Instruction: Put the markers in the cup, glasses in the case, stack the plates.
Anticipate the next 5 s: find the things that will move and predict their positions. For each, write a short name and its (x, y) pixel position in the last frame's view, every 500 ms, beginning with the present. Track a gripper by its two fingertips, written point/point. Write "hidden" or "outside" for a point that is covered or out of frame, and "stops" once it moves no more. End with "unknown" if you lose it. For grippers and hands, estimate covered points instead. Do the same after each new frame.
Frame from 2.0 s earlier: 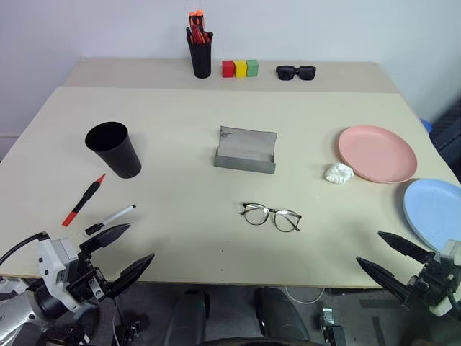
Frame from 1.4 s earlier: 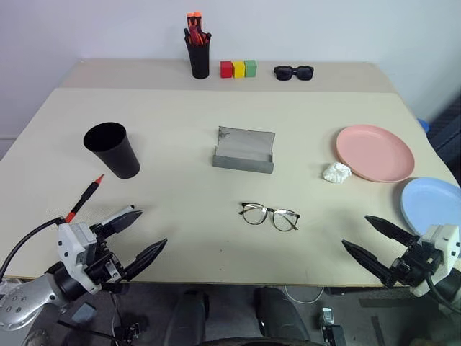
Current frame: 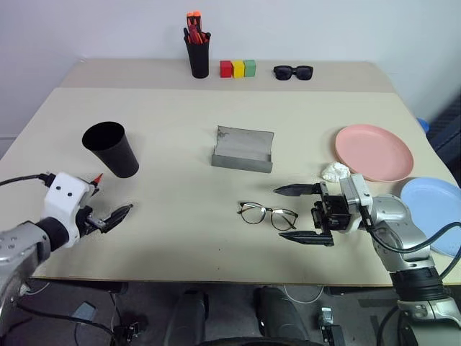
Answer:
white marker with black cap: (107, 221) (107, 221) (107, 221) (107, 221) (106, 222) (104, 201) (101, 144) (95, 99) (79, 111) (79, 117) hidden
left gripper: (99, 189)/(133, 205) (99, 203)/(120, 226) (97, 211)/(115, 236) (95, 213)/(113, 238) (98, 213)/(111, 229) (106, 197)/(110, 201) (102, 140)/(107, 142) (94, 96)/(100, 95) (76, 108)/(82, 107) (76, 114)/(82, 112) (55, 124)/(94, 115)
right gripper: (273, 191)/(278, 234) (265, 195)/(270, 237) (263, 195)/(267, 237) (260, 192)/(264, 234) (258, 190)/(261, 232) (258, 183)/(259, 224) (257, 170)/(254, 207) (256, 159)/(250, 195) (255, 153)/(245, 189) (254, 149)/(243, 184) (254, 148)/(243, 182)

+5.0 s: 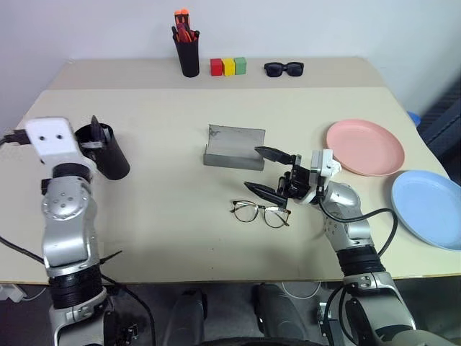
red and black marker: hidden (79, 201) (79, 201) (76, 210) (116, 244) (130, 96) (53, 99) (63, 108) (86, 122) (97, 132) (106, 144)
left gripper: (55, 124)/(94, 115) (7, 173)/(50, 172) (59, 192)/(89, 200) (78, 195)/(86, 197) (128, 225)/(131, 230) (130, 82)/(136, 85) (45, 84)/(52, 81) (56, 95)/(63, 93) (80, 112)/(87, 110) (83, 101)/(101, 99) (79, 78)/(117, 75)
right gripper: (254, 148)/(243, 182) (241, 176)/(241, 214) (236, 175)/(236, 214) (240, 173)/(238, 212) (241, 172)/(239, 210) (241, 167)/(238, 205) (240, 165)/(236, 201) (238, 163)/(235, 199) (238, 162)/(235, 197) (241, 156)/(236, 190) (245, 149)/(236, 182)

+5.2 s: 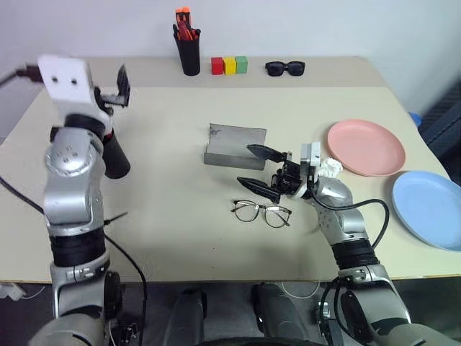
gray glasses case: (236, 149) (236, 149) (236, 149) (236, 149) (236, 148) (233, 151) (228, 157) (239, 167) (232, 171) (225, 175) (218, 173)
left gripper: (78, 68)/(123, 65) (156, 93)/(181, 107) (209, 133)/(210, 159) (215, 141)/(216, 166) (220, 148)/(222, 167) (219, 158)/(220, 169) (214, 168)/(215, 179) (215, 174)/(216, 183) (210, 180)/(211, 188) (205, 185)/(206, 193) (200, 186)/(201, 193)
right gripper: (246, 146)/(236, 178) (263, 147)/(249, 175) (277, 149)/(259, 174) (278, 149)/(259, 174) (281, 151)/(261, 175) (288, 152)/(267, 176) (293, 151)/(272, 176) (292, 148)/(272, 174) (292, 149)/(272, 175) stops

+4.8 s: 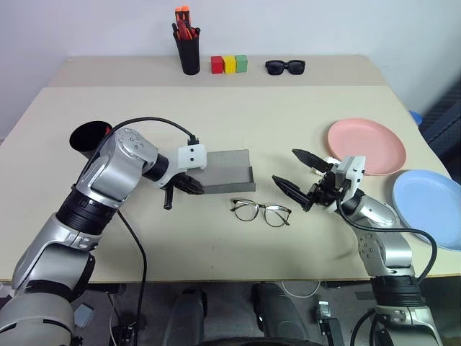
gray glasses case: (220, 173) (213, 174) (209, 174) stops
thin-framed eyeglasses: (261, 214) (261, 214) (261, 214) (261, 214) (261, 214) (260, 214) (259, 215) (259, 215) (261, 220) (259, 224) (257, 227)
left gripper: (202, 186)/(204, 193) (196, 186)/(198, 193) (194, 177)/(196, 203) (204, 156)/(212, 191) (205, 176)/(212, 213) (205, 186)/(211, 224) (205, 196)/(209, 235) (207, 195)/(212, 234) (210, 192)/(217, 231) stops
right gripper: (292, 150)/(272, 176) (292, 154)/(273, 179) (295, 161)/(279, 190) (287, 181)/(279, 213) (277, 189)/(276, 220) (270, 194)/(274, 223) (262, 200)/(271, 226) (260, 205)/(272, 230) (264, 213)/(268, 218) (258, 217)/(262, 222) (257, 219)/(261, 226)

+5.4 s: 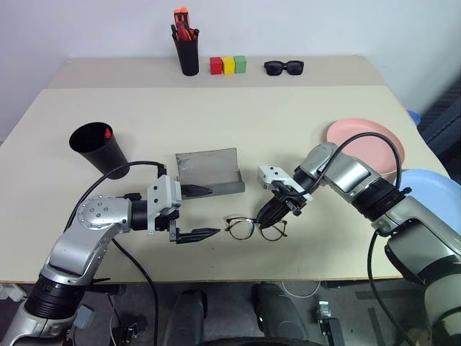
thin-framed eyeglasses: (256, 228) (253, 228) (267, 211) (247, 181) (213, 166) (197, 169) (198, 173) (205, 177) (207, 181) stops
left gripper: (213, 191)/(220, 230) (211, 194)/(219, 233) (191, 192)/(206, 227) (169, 202)/(189, 231) (159, 208)/(183, 234) (156, 208)/(182, 233) (156, 206)/(183, 231) (157, 204)/(184, 230) (158, 204)/(185, 229) (157, 187)/(186, 211) (157, 163)/(167, 170)
right gripper: (256, 221)/(259, 228) (250, 224)/(253, 231) (264, 208)/(267, 213) (244, 177)/(246, 183) (211, 164)/(213, 169) (195, 167)/(196, 173) (195, 172)/(197, 177) (202, 176)/(204, 182) (206, 174)/(208, 192) (207, 154)/(210, 182) (247, 152)/(244, 182)

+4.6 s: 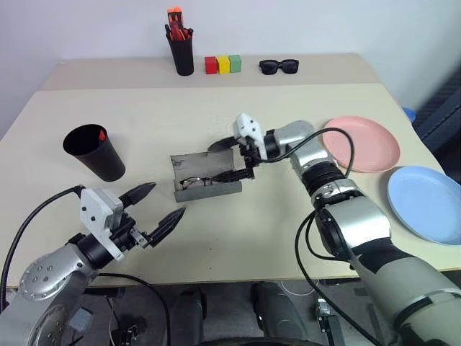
gray glasses case: (209, 174) (209, 174) (209, 174) (209, 174) (209, 174) (213, 187) (216, 200) stops
left gripper: (156, 183)/(186, 207) (158, 158)/(165, 163) (168, 133)/(171, 136) (187, 126)/(191, 129) (202, 142)/(205, 146) (209, 166)/(211, 170) (225, 156)/(228, 163) (260, 136)/(264, 158) (284, 161)/(283, 200) (285, 163)/(283, 201) (282, 159)/(282, 197)
right gripper: (207, 149)/(210, 179) (250, 155)/(246, 185) (265, 167)/(256, 197) (275, 170)/(262, 199) (281, 169)/(266, 196) (286, 165)/(270, 193) (310, 153)/(288, 177) (371, 154)/(340, 169) (413, 193)/(382, 199) (411, 198)/(382, 202) (401, 198)/(394, 200)

